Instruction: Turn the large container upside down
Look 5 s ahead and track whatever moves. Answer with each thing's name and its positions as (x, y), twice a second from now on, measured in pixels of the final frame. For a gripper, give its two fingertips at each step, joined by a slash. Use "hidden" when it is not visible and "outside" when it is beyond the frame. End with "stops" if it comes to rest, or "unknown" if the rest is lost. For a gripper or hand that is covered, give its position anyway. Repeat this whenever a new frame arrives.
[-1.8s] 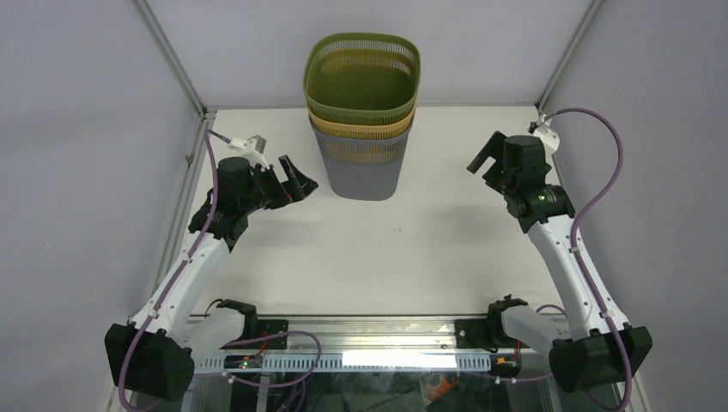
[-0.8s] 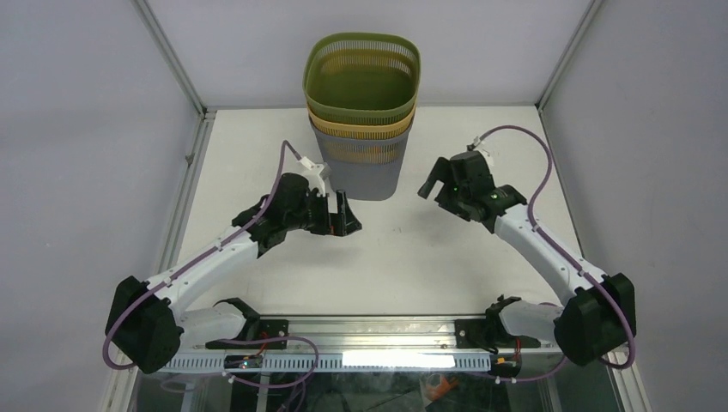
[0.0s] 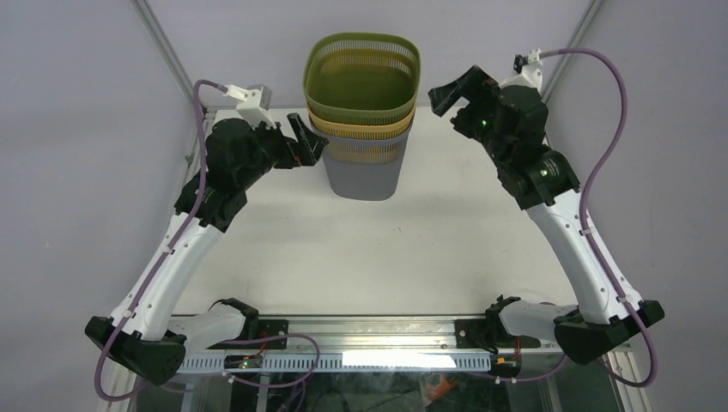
green slotted basket: (362, 100) (362, 100) (357, 101) (339, 108) (336, 109) (334, 109) (333, 109) (306, 117) (307, 115) stops
yellow slotted basket: (362, 122) (362, 122) (358, 123) (341, 130) (337, 132) (336, 132) (336, 132) (311, 141) (312, 139) stops
grey slotted basket: (362, 139) (362, 139) (360, 140) (342, 147) (338, 149) (338, 149) (338, 149) (315, 157) (316, 154) stops
robot's left gripper: (293, 140)/(325, 138) (289, 116)/(322, 119) (297, 114)/(330, 119) (316, 74)/(347, 89) (345, 79)/(376, 94) (368, 89)/(398, 105) (347, 101)/(377, 122) (361, 113)/(362, 114) (369, 92)/(371, 93) (355, 55)/(394, 61) (326, 79)/(366, 92)
robot's right gripper: (433, 91)/(460, 109) (404, 69)/(422, 80) (409, 78)/(413, 80) (372, 72)/(391, 86) (454, 86)/(481, 107) (460, 130)/(489, 150) (451, 134)/(479, 153) (444, 142)/(470, 162) (439, 148)/(464, 168) stops

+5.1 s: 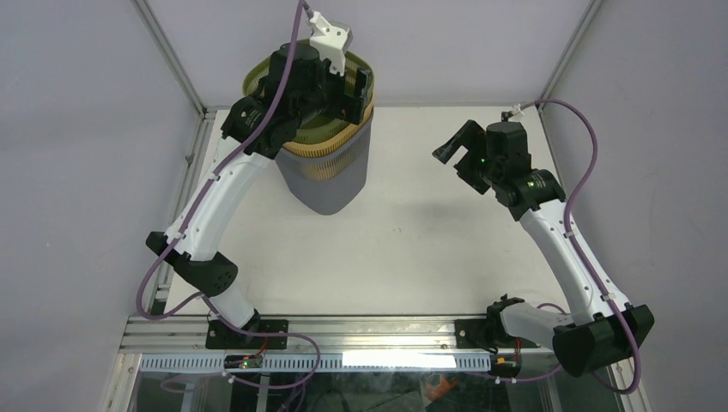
green slotted basket: (312, 113) (312, 113) (312, 113) (306, 115) (302, 117) (306, 118) (308, 117) (309, 114) (305, 102) (311, 64) (315, 33)
robot's left gripper: (329, 88)/(367, 101) (348, 109)/(357, 113) (348, 109)/(358, 113) (351, 112)/(353, 113) (350, 112)/(352, 112) (354, 111)/(355, 111) (356, 109)/(357, 110) (363, 103)/(364, 104) (359, 94)/(360, 94) (354, 28)/(355, 28) outside
robot's right gripper: (436, 152)/(460, 172) (435, 152)/(459, 172) (434, 154)/(457, 174) (432, 154)/(456, 174) (369, 141)/(385, 157) (353, 124)/(363, 136) (350, 121)/(362, 136) (355, 124)/(366, 140) (355, 123)/(366, 140) (362, 117)/(374, 133) (375, 111)/(386, 126)

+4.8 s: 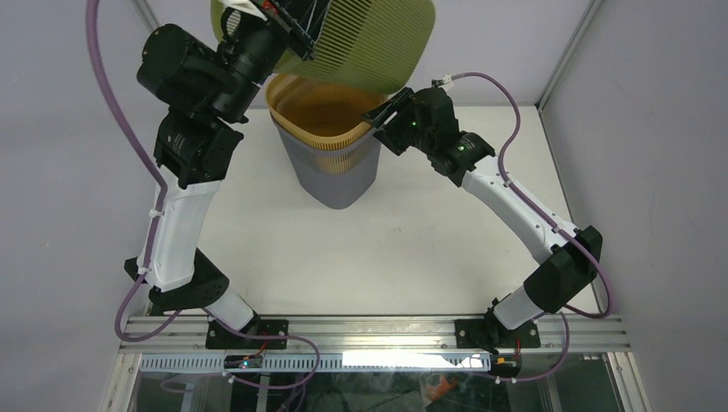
green slotted basket: (332, 30) (282, 39) (252, 41) (247, 40) (265, 54) (293, 81) (308, 107) (334, 133) (349, 145) stops
yellow slotted basket: (326, 129) (330, 126) (335, 126) (369, 118) (440, 107) (495, 103) (500, 105) stops
grey slotted basket: (329, 145) (332, 144) (334, 145) (365, 138) (434, 126) (487, 121) (491, 123) stops
robot's left gripper: outside outside outside outside outside (308, 19)/(310, 19) (307, 47)/(308, 47) (327, 66)/(327, 65) (325, 76)/(325, 75) (325, 82)/(325, 82) (323, 82)/(323, 81)
robot's right gripper: (365, 116)/(377, 132) (380, 106)/(388, 115) (384, 102)/(384, 102) (415, 101)/(415, 101) (505, 89)/(506, 89) (554, 103)/(555, 103) (544, 76)/(574, 103) (488, 78)/(519, 90) (409, 181)/(426, 192) (384, 187)/(394, 201) (390, 187)/(399, 200)

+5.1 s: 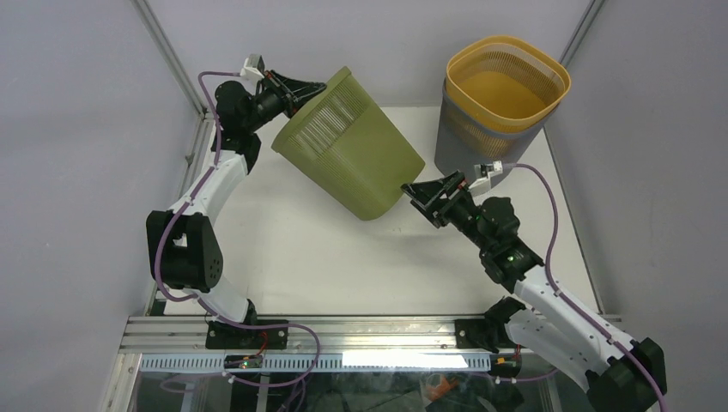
green slotted basket: (348, 143) (347, 147) (347, 140) (359, 160) (368, 180) (376, 178) (380, 198) (368, 210) (357, 215) stops
robot's left gripper: (323, 84)/(323, 83) (323, 87)/(323, 86) (314, 79)/(314, 79) (321, 100)/(321, 99) (340, 130)/(343, 125) (338, 140)/(345, 135) (340, 154)/(354, 145) (338, 177)/(360, 169) (334, 177)/(358, 173) (303, 116)/(333, 111) (295, 69)/(324, 65)
robot's right gripper: (402, 186)/(411, 199) (386, 181)/(397, 196) (388, 171)/(399, 184) (399, 178)/(412, 191) (408, 186)/(426, 200) (412, 163)/(428, 175) (391, 135)/(403, 140) (362, 143)/(372, 145) (356, 152)/(368, 156) (400, 157)/(425, 153) (406, 253)/(424, 249)

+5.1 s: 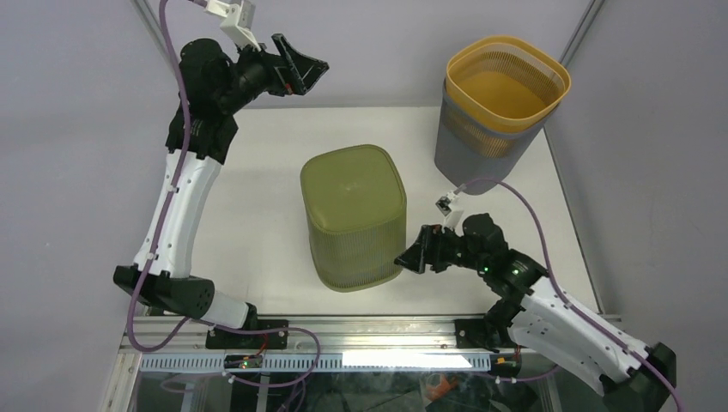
green slotted basket: (354, 216) (290, 167) (244, 135) stops
yellow slotted basket: (502, 105) (502, 105) (502, 105) (502, 105) (502, 105) (503, 108) (504, 124) (483, 130) (477, 131) stops
grey slotted basket: (493, 123) (493, 123) (493, 123) (493, 123) (493, 123) (492, 127) (492, 143) (472, 150) (465, 151) stops
robot's left gripper: (299, 63)/(327, 64) (313, 78)/(338, 84) (314, 95)/(339, 98) (358, 142)/(386, 145) (368, 159)/(395, 163) (367, 163)/(394, 167) (377, 153)/(403, 156) (393, 136)/(414, 127) (401, 138)/(413, 127) (410, 143)/(419, 133) (419, 139)/(422, 136)
robot's right gripper: (395, 261)/(411, 257) (306, 189)/(320, 191) (325, 187)/(343, 187) (424, 134)/(462, 134) (475, 88)/(517, 80) (471, 105)/(482, 102) (469, 105)/(469, 105) (426, 117)/(426, 117) (426, 118)/(426, 118) (423, 121)/(423, 121) (422, 122)/(422, 122)

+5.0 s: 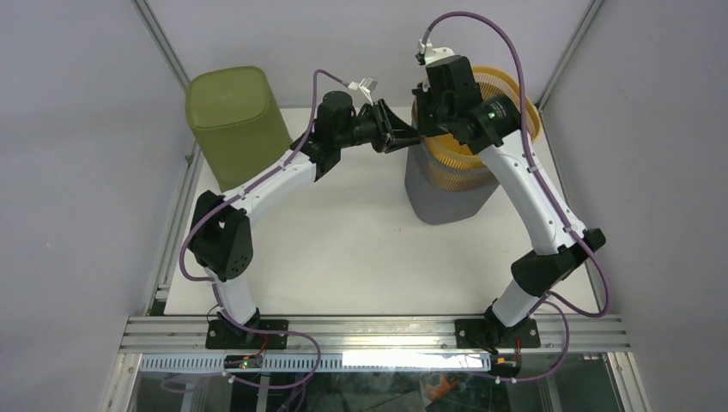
green slotted basket: (241, 133) (241, 133) (241, 133) (241, 133) (241, 133) (241, 133) (241, 133) (241, 133) (241, 133) (237, 133) (214, 135)
yellow slotted basket: (474, 133) (486, 114) (489, 102) (493, 84) (497, 66) (594, 63) (658, 92) (643, 102) (628, 104) (593, 111) (539, 130)
grey slotted basket: (463, 154) (464, 147) (461, 149) (461, 151) (461, 154) (461, 154) (461, 154) (461, 154) (408, 139) (334, 123) (292, 121)
robot's left gripper: (420, 139)/(422, 136) (417, 140)/(418, 138) (410, 148)/(414, 145) (407, 147)/(411, 143) (391, 135)/(401, 128) (397, 101)/(416, 105) (463, 145)/(487, 171) (459, 160)/(478, 183) (442, 150)/(443, 151) (372, 117)/(373, 118) (331, 112)/(343, 115)
robot's right gripper: (422, 122)/(422, 122) (431, 100)/(431, 100) (424, 101)/(424, 101) (454, 65)/(454, 65) (497, 38)/(497, 38) (598, 44)/(598, 44) (691, 58)/(691, 58) (653, 65)/(653, 65) (644, 66)/(644, 66) (549, 70)/(549, 70) (512, 97)/(512, 97)

